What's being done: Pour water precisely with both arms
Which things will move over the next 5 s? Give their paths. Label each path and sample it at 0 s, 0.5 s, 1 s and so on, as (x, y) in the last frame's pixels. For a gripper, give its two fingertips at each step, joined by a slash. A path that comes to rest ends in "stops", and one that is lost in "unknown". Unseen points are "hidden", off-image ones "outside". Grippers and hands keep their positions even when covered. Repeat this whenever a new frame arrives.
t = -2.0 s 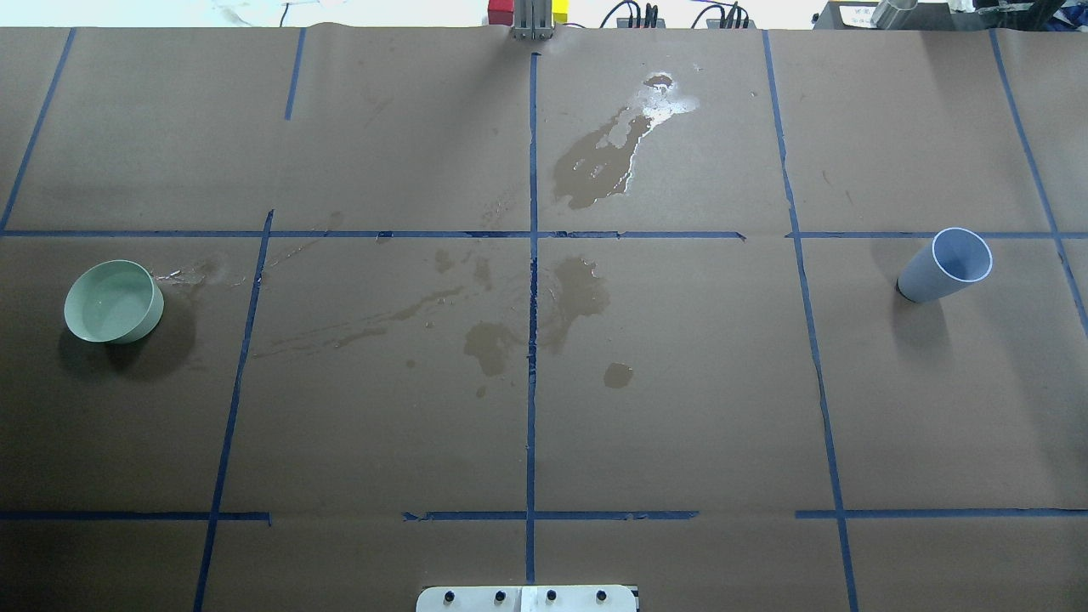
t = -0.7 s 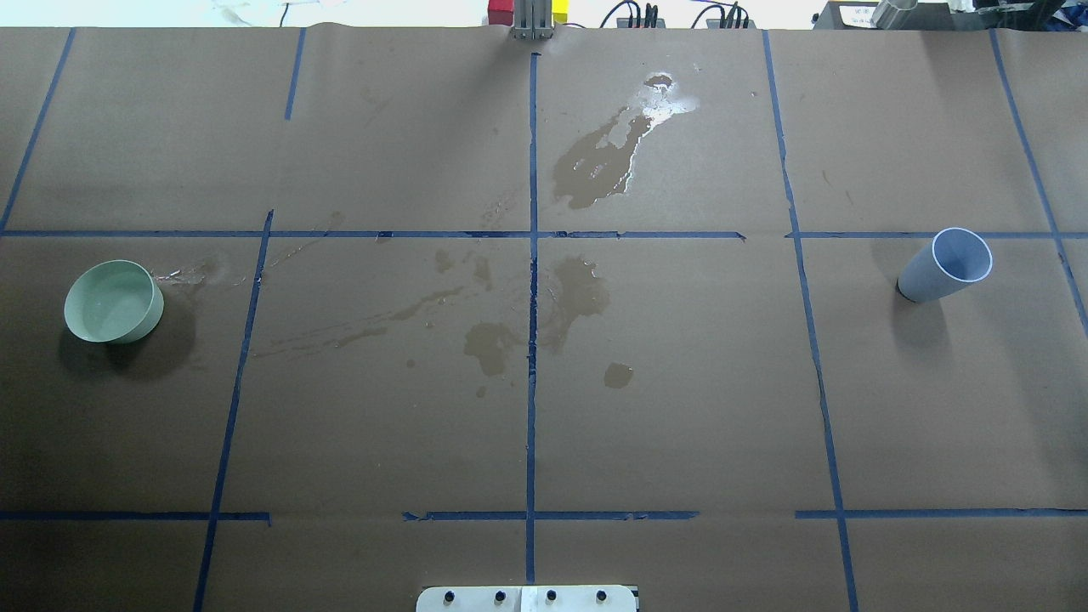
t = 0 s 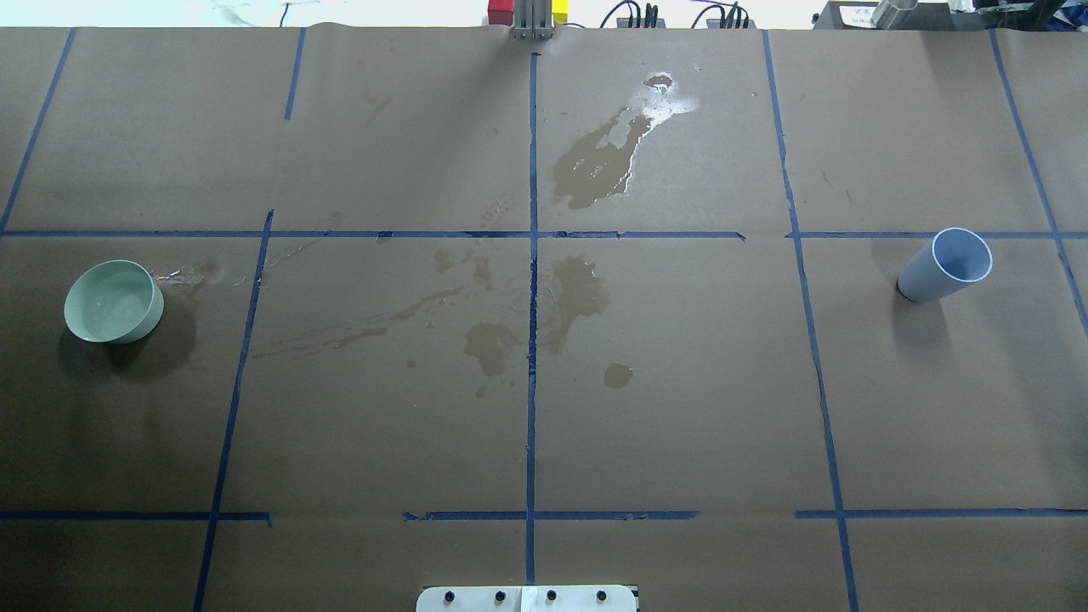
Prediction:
light green bowl: (114, 303) (114, 303) (114, 303) (118, 302) (131, 301) (215, 250) (365, 246) (492, 271) (523, 288) stops
robot's left gripper: outside (1, 290)/(60, 287) (43, 309)/(101, 306) (69, 314)/(90, 313) (94, 306)/(96, 306) (161, 258)/(163, 258) (330, 259)/(331, 259) (449, 284)/(451, 284) (482, 300)/(484, 300) (489, 302)/(492, 301) (470, 299)/(506, 291)

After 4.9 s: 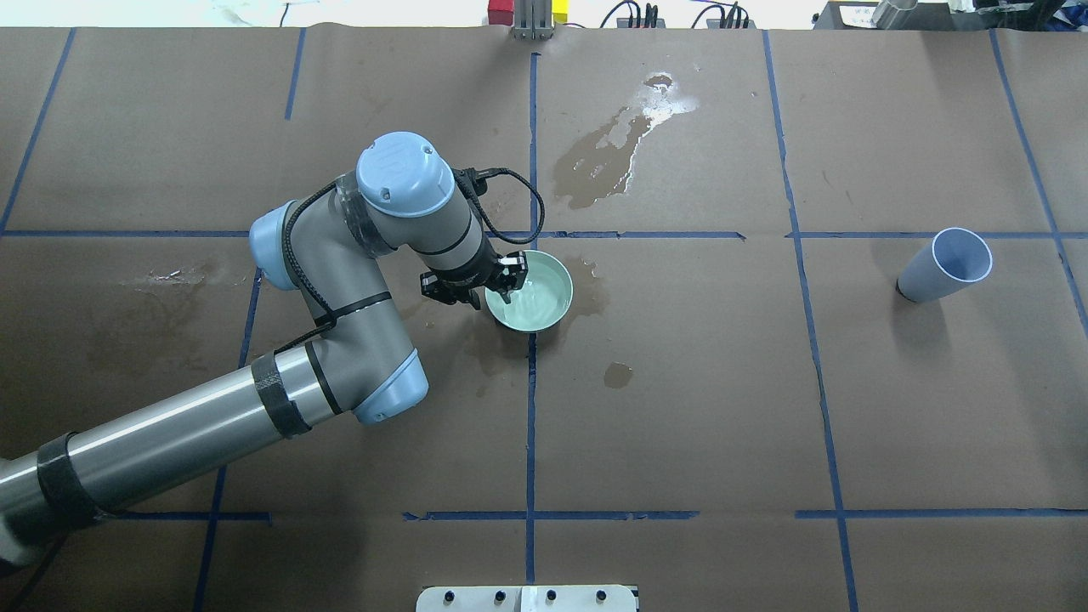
robot's left gripper: (478, 303)/(503, 297) (426, 285)/(486, 271) (349, 275)/(415, 267) (332, 276)/(398, 270) stops
robot's right gripper: outside outside outside (1080, 209)/outside (1012, 260)/(1074, 249) (980, 296)/(1039, 285) (944, 317)/(1003, 308) (908, 307)/(966, 298) (904, 297)/(963, 288) (904, 279)/(964, 269) (904, 271)/(965, 261)

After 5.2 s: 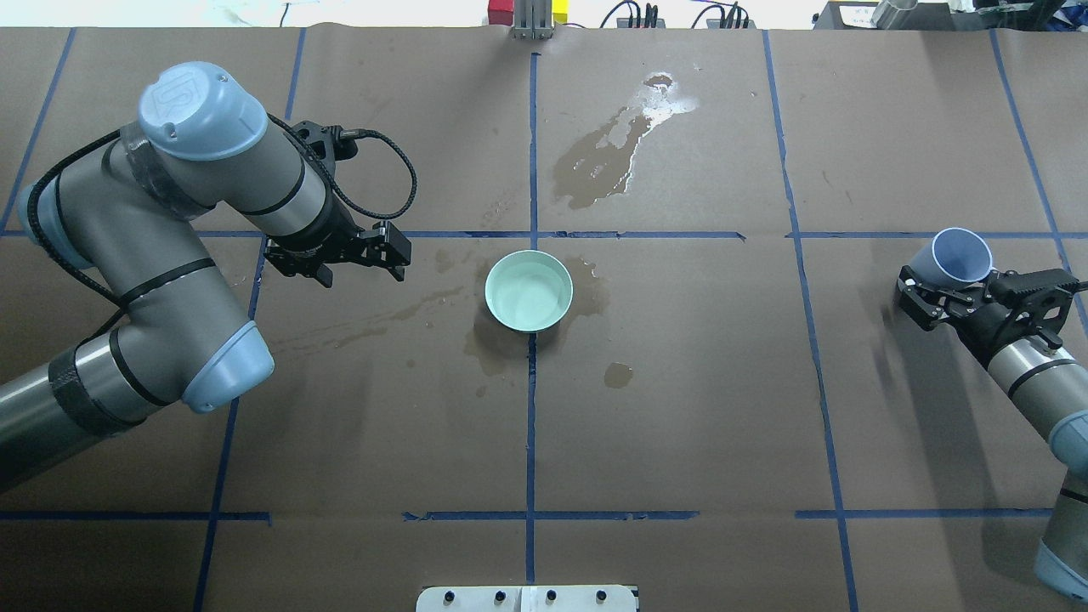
blue cup: (944, 265) (940, 262) (944, 259) (943, 248) (929, 219) (872, 186) (767, 174) (658, 195) (617, 223) (610, 228) (608, 227)
robot's right gripper: (902, 269)/(962, 259) (895, 265)/(954, 256) (901, 263)/(952, 255) (907, 252)/(958, 242) (894, 226)/(950, 208) (837, 196)/(895, 173) (732, 188)/(788, 163) (638, 212)/(690, 184) (605, 239)/(651, 210) (607, 239)/(643, 206) (603, 234)/(625, 197)

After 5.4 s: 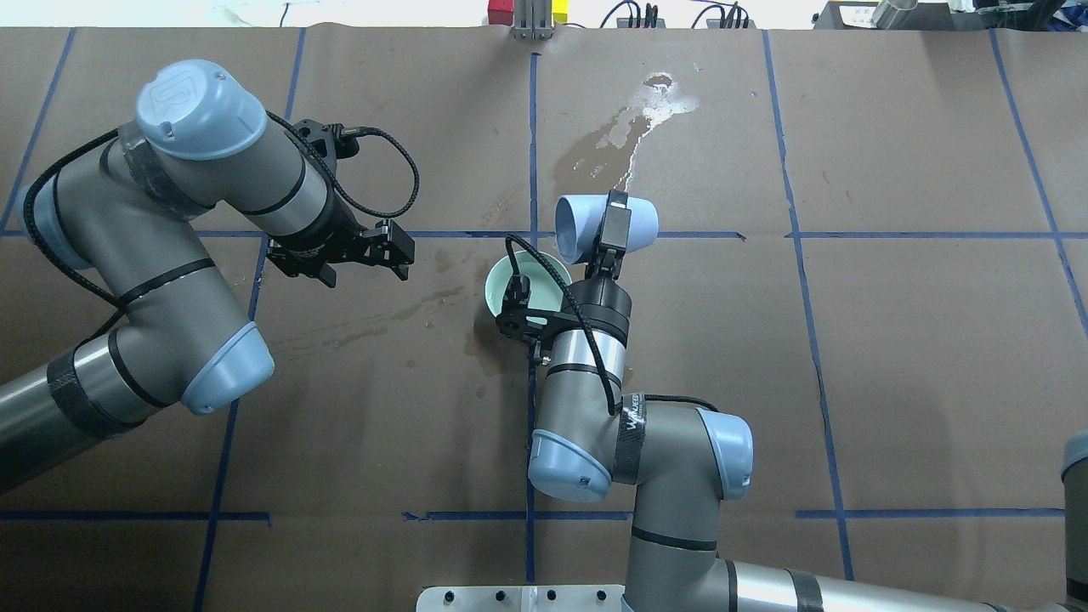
blue cup: (607, 226) (605, 223) (605, 221) (604, 219) (604, 218) (604, 218) (602, 217) (597, 215) (580, 215) (571, 216) (602, 218)
robot's right gripper: (605, 231)/(617, 193) (607, 229)/(611, 190) (610, 227)/(607, 188) (611, 227)/(606, 187) (611, 225)/(605, 186) (611, 225)/(605, 186) (608, 223)/(602, 184) (592, 220)/(604, 179) (563, 229)/(607, 198) (543, 228)/(603, 218) (586, 223)/(646, 222)

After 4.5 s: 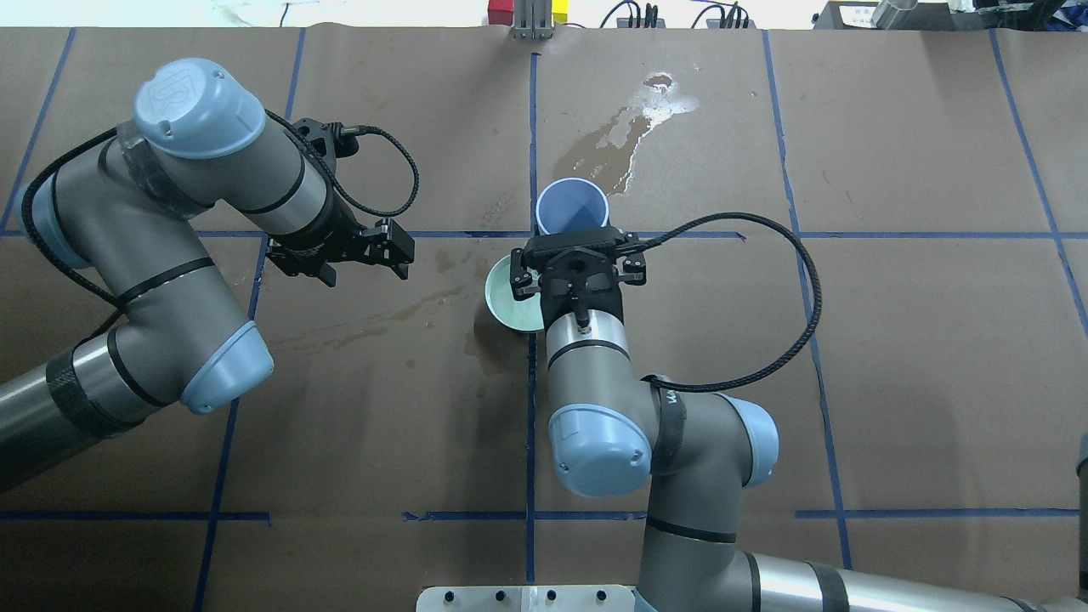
blue cup: (571, 216) (603, 218) (755, 219) (843, 229) (914, 244) (938, 256) (940, 258) stops
robot's right gripper: (543, 228)/(603, 219) (591, 223)/(650, 221) (714, 227)/(771, 223) (837, 242)/(891, 235) (887, 253)/(938, 243) (895, 260)/(946, 251) (895, 263)/(951, 253) (893, 264)/(954, 254) (902, 277)/(960, 267) (906, 311)/(958, 300) (962, 337)/(1008, 323)

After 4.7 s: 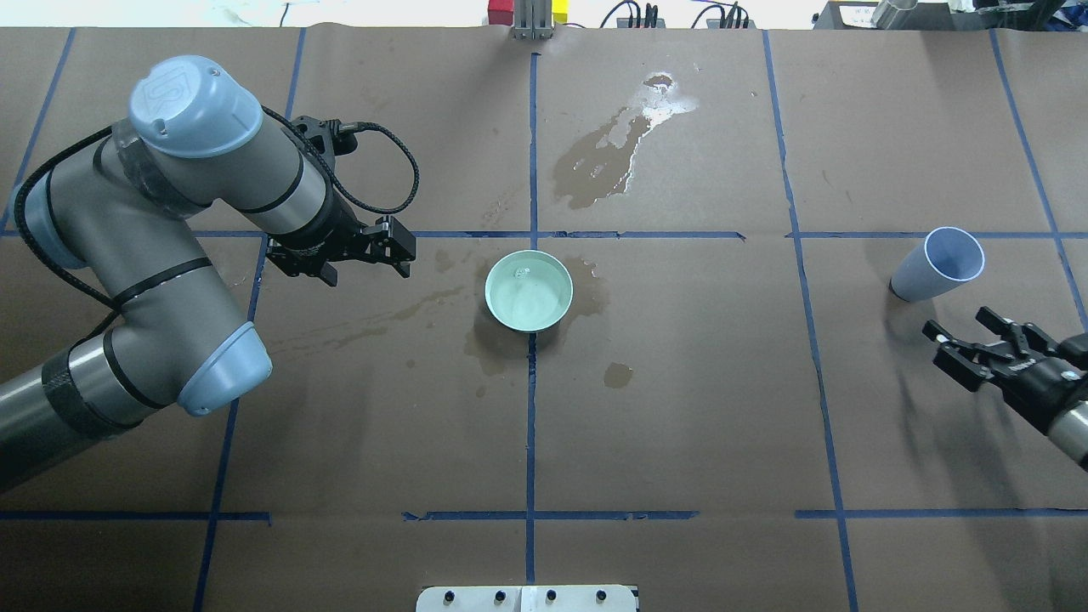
robot's left gripper: (337, 279)/(403, 271) (339, 279)/(405, 271) (345, 280)/(411, 271) (355, 281)/(421, 270) (371, 280)/(438, 268) (399, 285)/(464, 272) (431, 290)/(493, 275) (461, 305)/(519, 288) (470, 317)/(519, 303) (495, 316)/(501, 314) (496, 303)/(498, 302)
robot's right gripper: (926, 322)/(975, 310) (973, 342)/(1019, 327) (1014, 320)/(1061, 306) (1058, 267)/outside outside outside outside outside stops

